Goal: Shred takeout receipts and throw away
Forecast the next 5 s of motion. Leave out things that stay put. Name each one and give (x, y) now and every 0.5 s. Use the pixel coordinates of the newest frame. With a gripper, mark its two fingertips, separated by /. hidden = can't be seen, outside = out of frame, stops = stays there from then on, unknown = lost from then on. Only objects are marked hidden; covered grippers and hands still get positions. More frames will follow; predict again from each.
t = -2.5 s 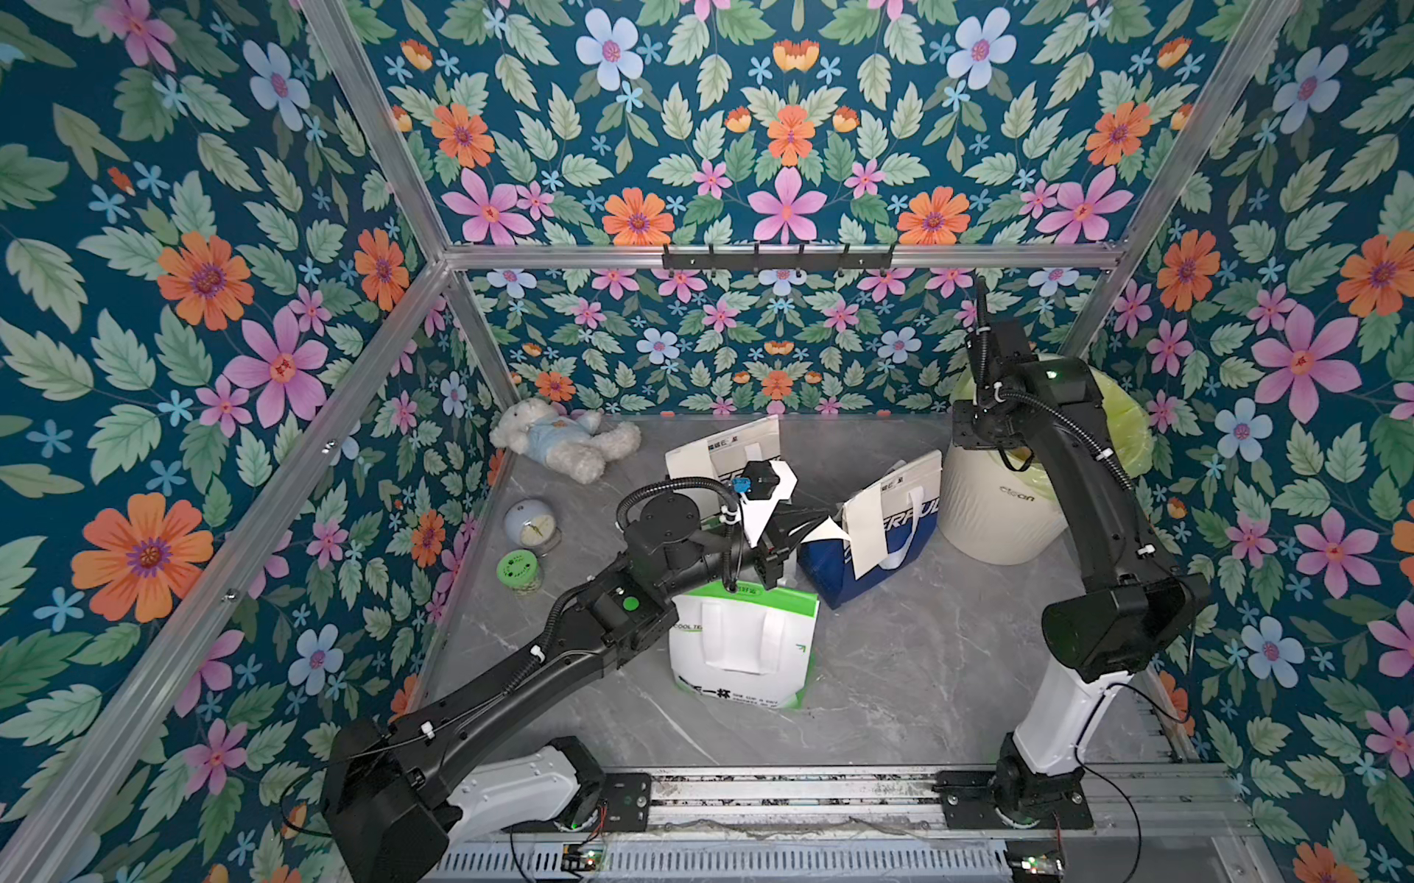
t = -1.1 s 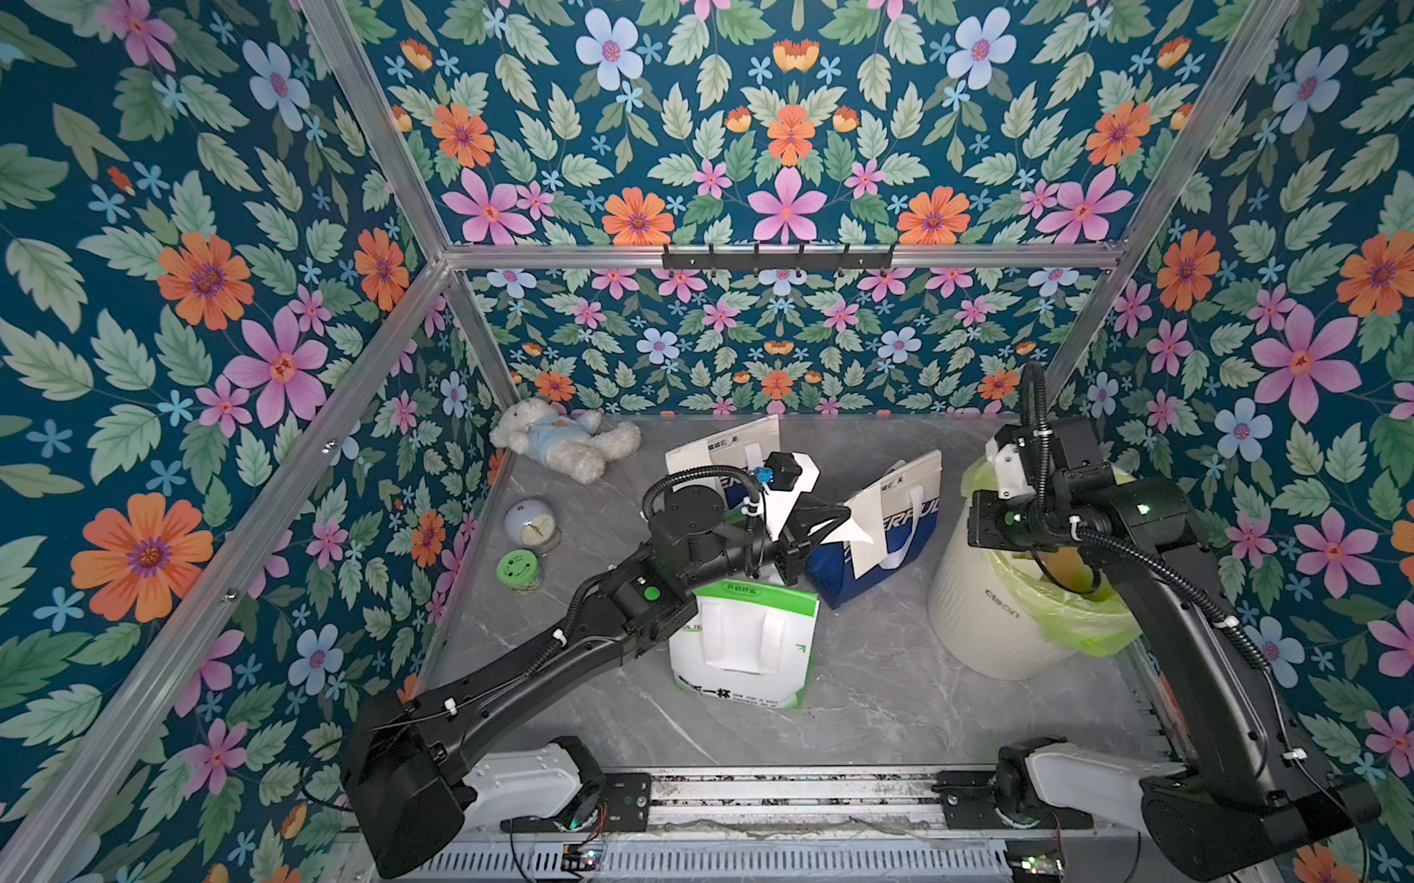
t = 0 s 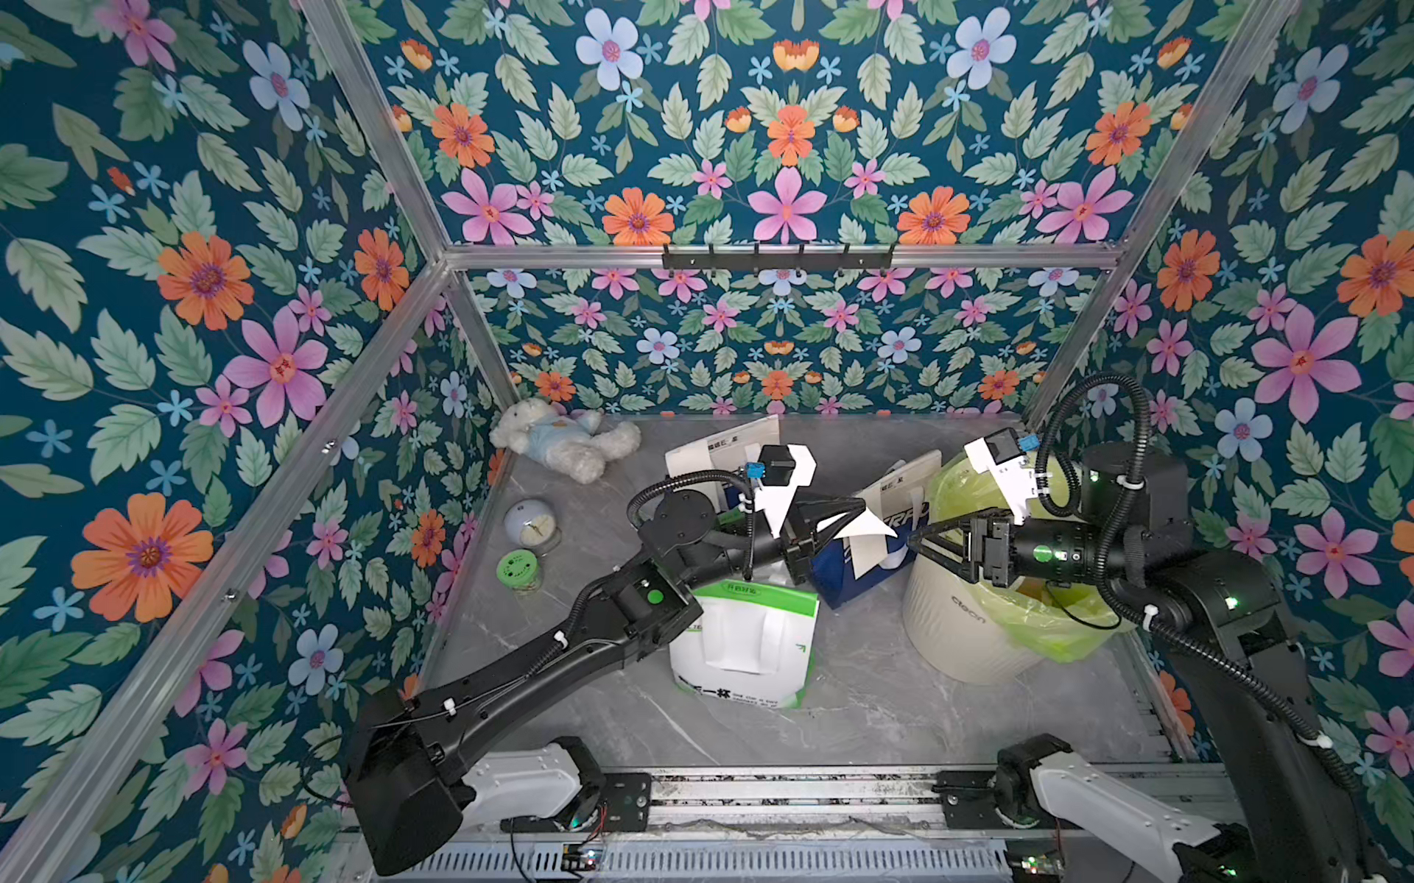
cream bin with yellow-green liner: (1014, 565) (1014, 565) (1014, 565) (1014, 565) (1014, 565) (1014, 565) (1014, 565) (1014, 565) (1042, 559) (1059, 556) (1060, 556)
small white receipt scrap: (864, 525) (856, 527) (853, 528) (855, 528) (944, 526) (991, 531) hidden hidden hidden hidden hidden
robot's left gripper: (863, 503)/(863, 503) (866, 504)/(866, 504) (866, 505)/(866, 505) (868, 505)/(868, 505) (831, 463)/(871, 516) (810, 454)/(860, 503) (800, 458)/(853, 498) (831, 485)/(866, 531) (851, 510)/(875, 552) (845, 509)/(863, 539) (821, 497)/(844, 533)
robot's right gripper: (908, 539)/(925, 533) (873, 530)/(881, 520) (866, 529)/(877, 518) (861, 529)/(861, 528) (946, 533)/(947, 533) (1021, 567)/(1036, 572) (976, 545)/(1022, 558) (896, 555)/(925, 562) (895, 553)/(930, 561) (891, 514)/(934, 521) (862, 501)/(899, 506)

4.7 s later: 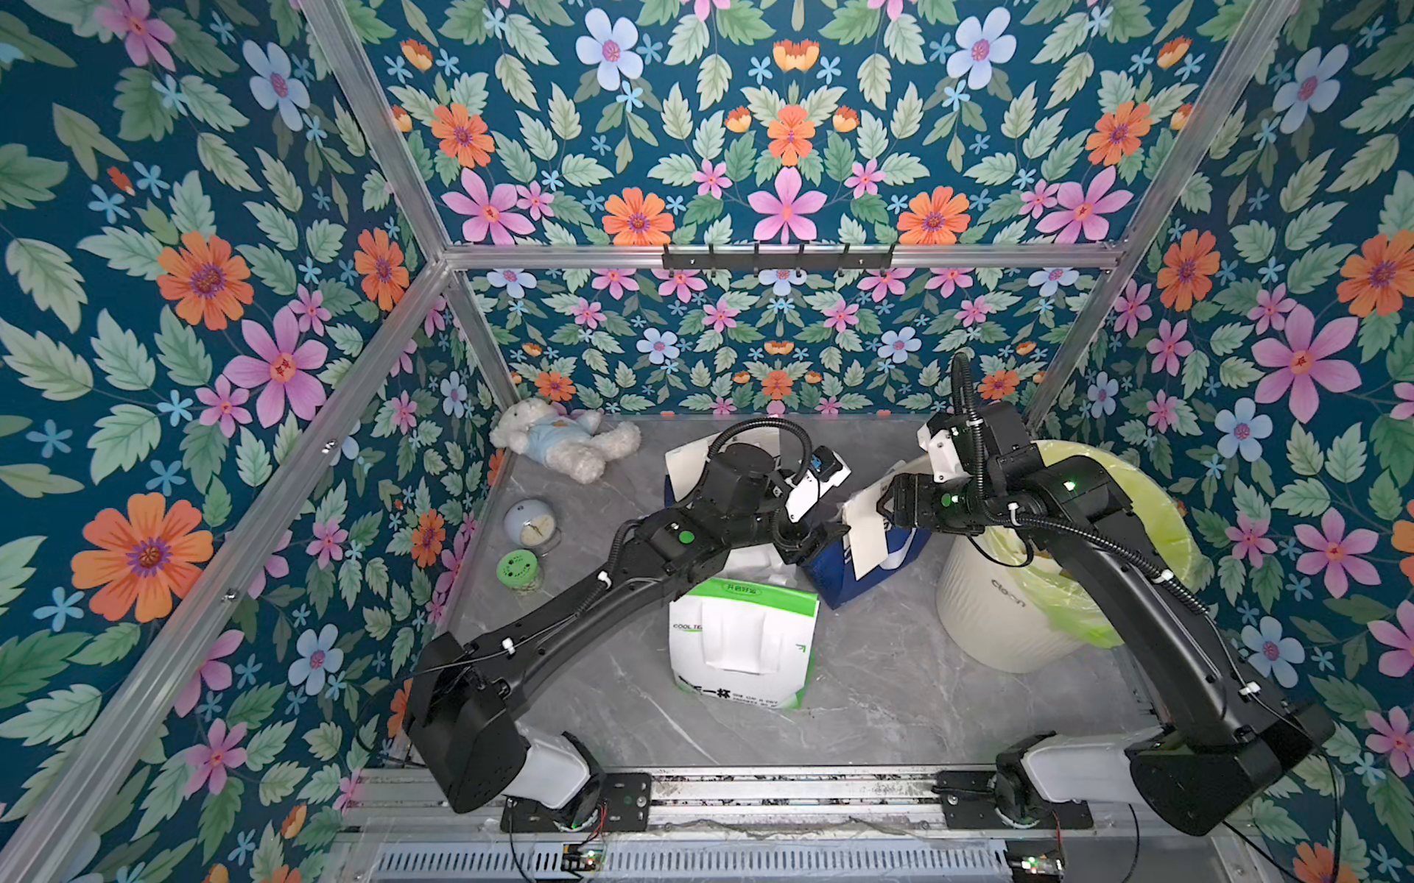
robot's left gripper: (825, 495)/(848, 529) (833, 507)/(853, 543) (856, 508)/(862, 517) (848, 514)/(848, 514) (849, 519)/(849, 519) (851, 519)/(851, 519) (853, 516)/(853, 516) (838, 508)/(849, 529) (827, 514)/(839, 537) (849, 519)/(855, 531) (856, 525)/(856, 525)
robot's right gripper: (880, 508)/(923, 514) (853, 496)/(889, 502) (868, 495)/(900, 502) (851, 503)/(876, 509) (857, 509)/(879, 510) (854, 517)/(874, 519) (843, 519)/(850, 519) (860, 510)/(861, 510) (855, 516)/(856, 516) (849, 520)/(850, 520) (865, 504)/(866, 504)

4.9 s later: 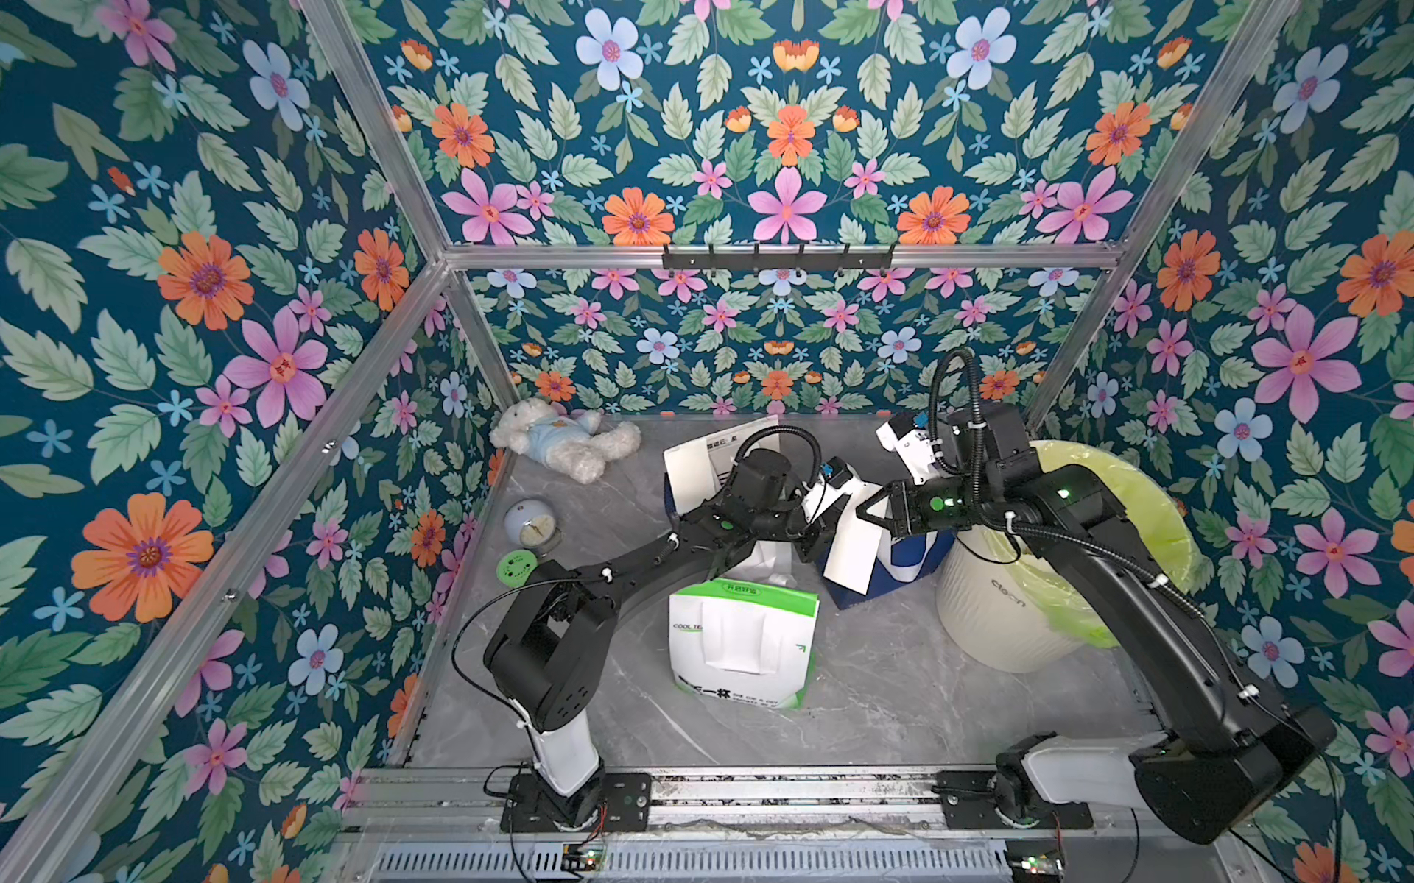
white paper receipt: (855, 543) (893, 554) (893, 570) (883, 573) (880, 575) (875, 576) (873, 570) (870, 575) (867, 578) (858, 574) (851, 538)
robot's left gripper: (857, 525)/(857, 525) (823, 484)/(854, 531) (856, 487)/(868, 536) (876, 527)/(878, 560) (884, 526)/(884, 548) (888, 528)/(888, 532) (886, 532)/(886, 532) (882, 537)/(882, 537) (881, 538)/(881, 538) (874, 538)/(874, 538) (852, 522)/(852, 522)
robot's right gripper: (857, 512)/(858, 512) (893, 531)/(893, 531) (894, 549)/(894, 549) (884, 549)/(884, 549) (880, 551)/(880, 551) (876, 553)/(876, 553) (878, 560)/(891, 547) (881, 546)/(887, 540) (883, 537)/(884, 536) (877, 529)/(878, 528) (910, 518)/(911, 518)

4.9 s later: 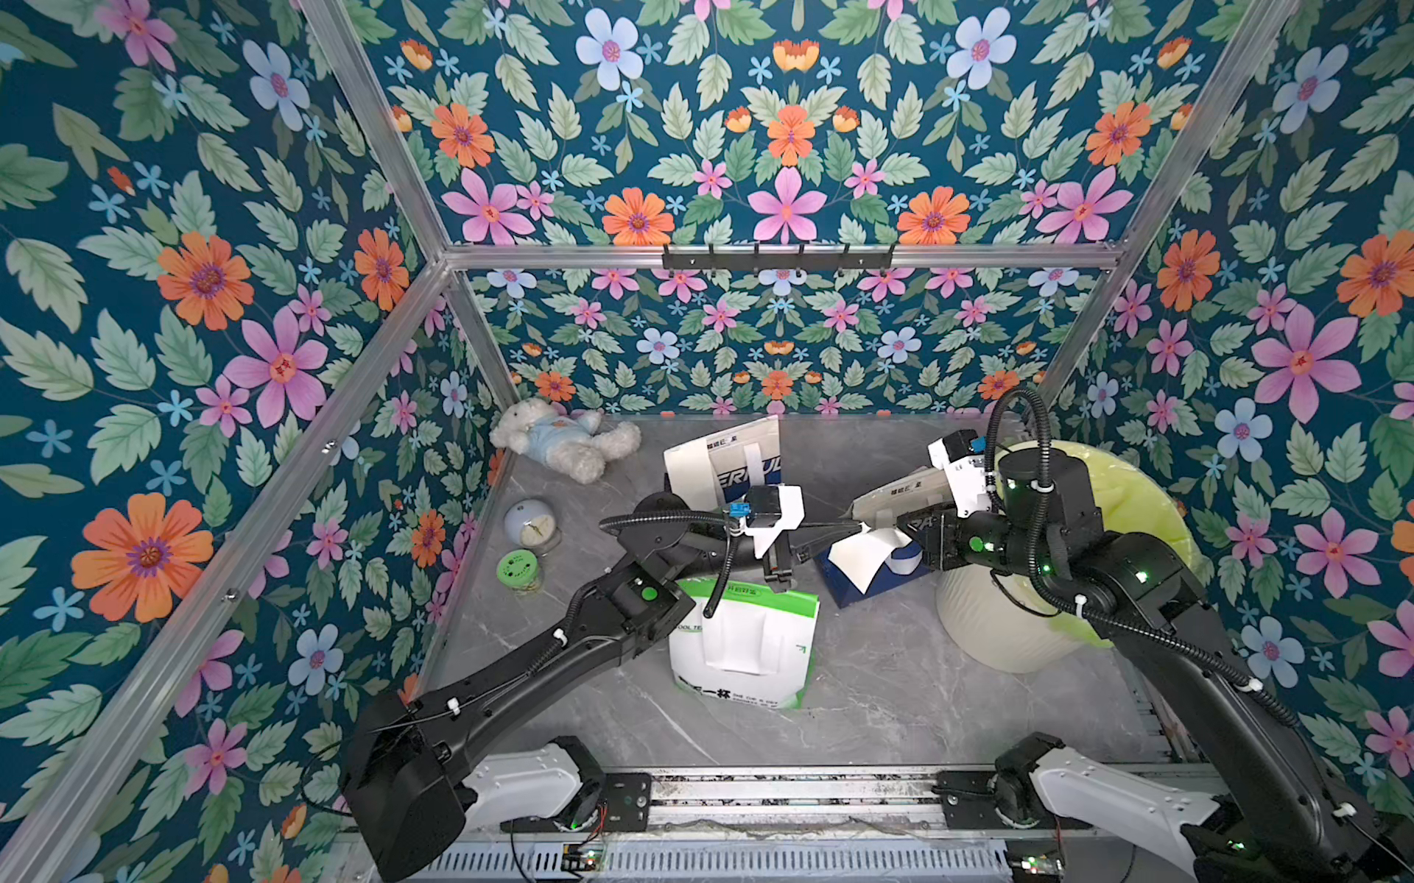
white paper receipt: (864, 554) (798, 475) (826, 512) (833, 519) (841, 524) (851, 521) (861, 514) (868, 527) (881, 559) (887, 578) (888, 578)
robot's left gripper: (860, 524)/(860, 524) (818, 496)/(818, 496) (833, 483)/(833, 483) (846, 488)/(846, 488) (851, 489)/(851, 489) (856, 481)/(856, 481) (848, 472)/(848, 472) (839, 458)/(846, 471) (847, 463)/(873, 538) (877, 515)/(873, 562) (892, 546)/(888, 576)
robot's right gripper: (898, 522)/(899, 522) (998, 501)/(999, 501) (1164, 512)/(1165, 513) (1131, 482)/(1133, 482) (1039, 513)/(1093, 527) (932, 526)/(967, 529) (871, 516)/(880, 508) (870, 514)/(870, 514) (890, 562)/(890, 562) (894, 586)/(895, 585) (893, 582)/(893, 582)

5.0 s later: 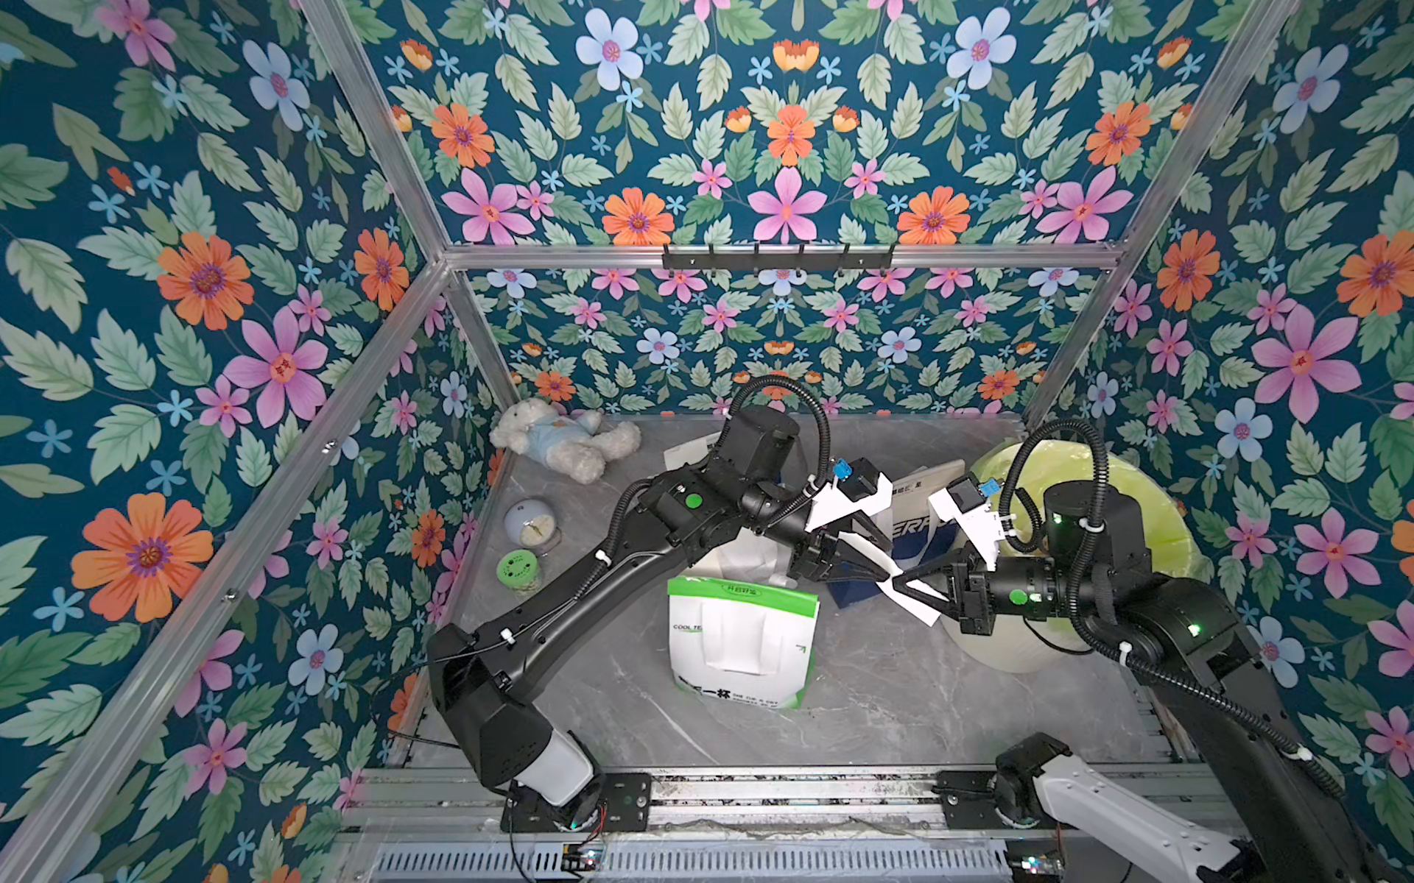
white paper receipt: (888, 578) (890, 580) (889, 574) (888, 570) (888, 570) (887, 571) (863, 564) (855, 545) (854, 539) (859, 537) (876, 535)
robot's left gripper: (892, 548)/(888, 576) (887, 558)/(887, 562) (889, 560)/(889, 560) (892, 556)/(892, 556) (891, 556)/(891, 556) (891, 552)/(891, 552) (885, 556)/(885, 556) (879, 521)/(879, 521) (886, 521)/(886, 521) (885, 522)/(885, 522) (898, 511)/(898, 511)
robot's right gripper: (893, 583)/(893, 582) (895, 581)/(895, 580) (895, 578)/(902, 567) (891, 561)/(894, 557) (893, 561)/(895, 557) (894, 553)/(894, 552) (906, 537)/(907, 537) (1050, 519)/(1052, 520) (1075, 535)/(1076, 536) (1002, 519)/(1050, 545) (932, 516)/(948, 519)

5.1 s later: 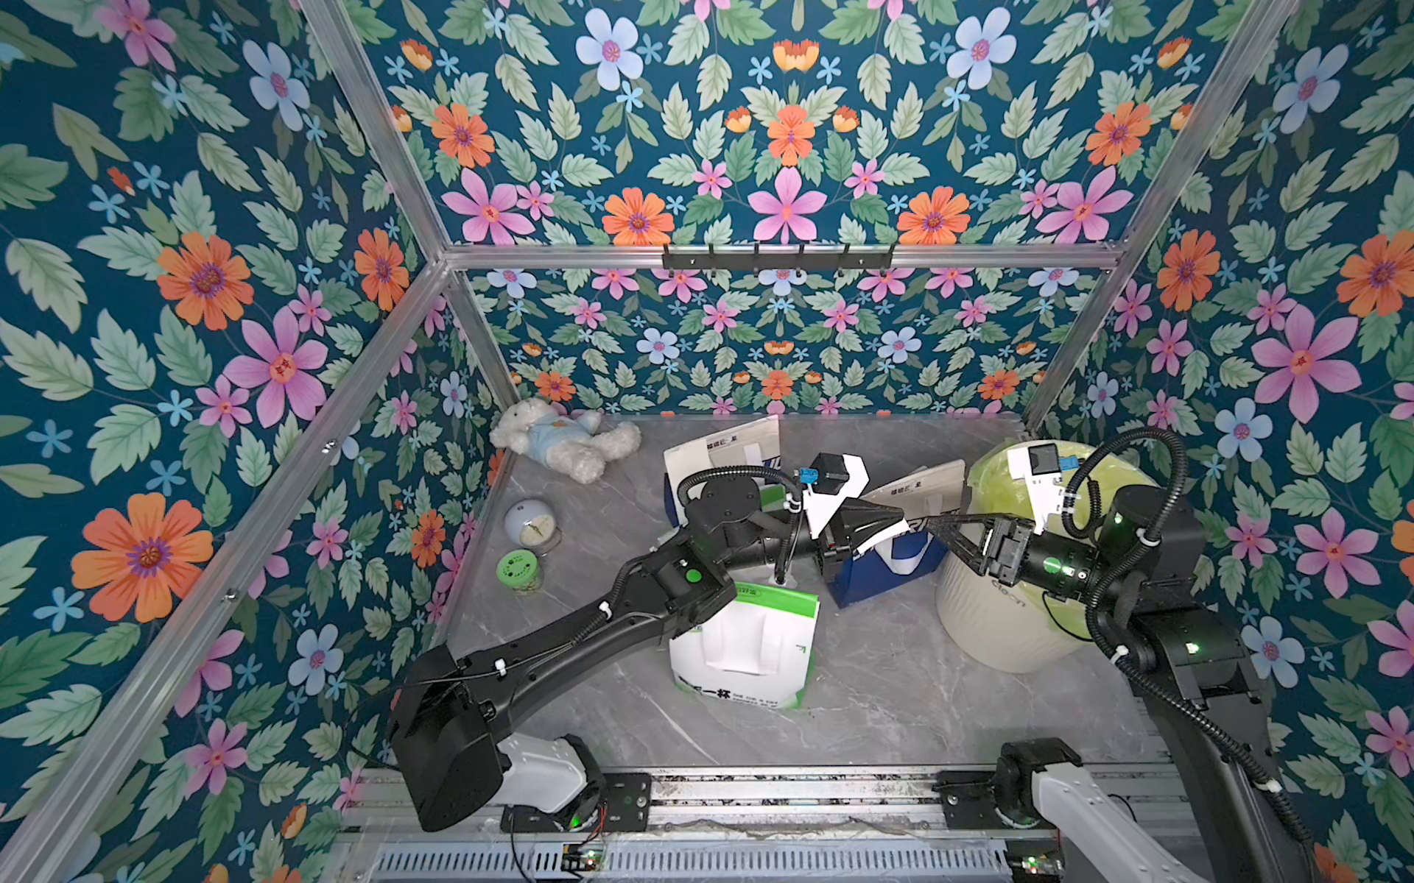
white paper receipt: (879, 534) (884, 532) (886, 532) (890, 536) (890, 536) (890, 536) (895, 539) (896, 537) (909, 527) (930, 512) (1040, 539)
robot's left gripper: (901, 512)/(901, 512) (909, 513)/(909, 513) (910, 511)/(910, 511) (913, 515)/(913, 515) (916, 518)/(916, 518) (917, 518)/(917, 518) (916, 517)/(916, 517) (918, 516)/(918, 516) (918, 516)/(918, 516) (873, 461)/(913, 520) (767, 449)/(826, 491)
robot's right gripper: (928, 520)/(940, 520) (904, 521)/(906, 520) (903, 522)/(906, 520) (905, 538)/(907, 529) (904, 530)/(904, 526) (906, 529)/(907, 524) (906, 540)/(909, 527) (905, 534)/(906, 528) (907, 532)/(907, 531) (933, 523)/(934, 523) (1055, 548)/(1056, 549)

